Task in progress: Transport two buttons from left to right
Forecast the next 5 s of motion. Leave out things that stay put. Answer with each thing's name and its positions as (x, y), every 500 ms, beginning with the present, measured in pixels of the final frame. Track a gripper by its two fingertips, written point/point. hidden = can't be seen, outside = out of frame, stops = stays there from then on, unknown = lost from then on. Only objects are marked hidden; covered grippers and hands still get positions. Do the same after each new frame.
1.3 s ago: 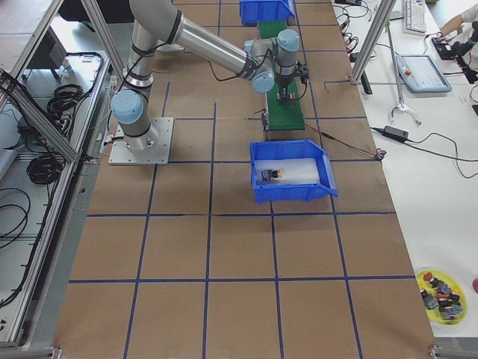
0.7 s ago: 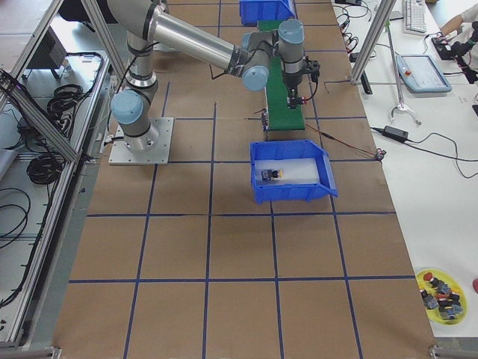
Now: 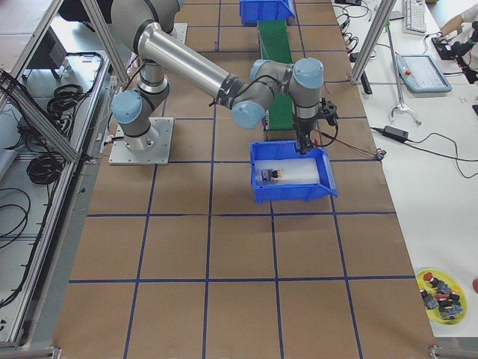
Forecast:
red-capped push button: (306, 145) (306, 166) (304, 170) stops
robot's right gripper: (301, 144)/(304, 152) (302, 166)/(304, 174) (297, 171)/(299, 180) (297, 168)/(300, 180) (300, 157)/(305, 177) (292, 132)/(295, 152) (282, 87)/(284, 105) (274, 56)/(274, 72) (257, 43)/(257, 59) (248, 45)/(248, 60) (250, 45)/(250, 60)

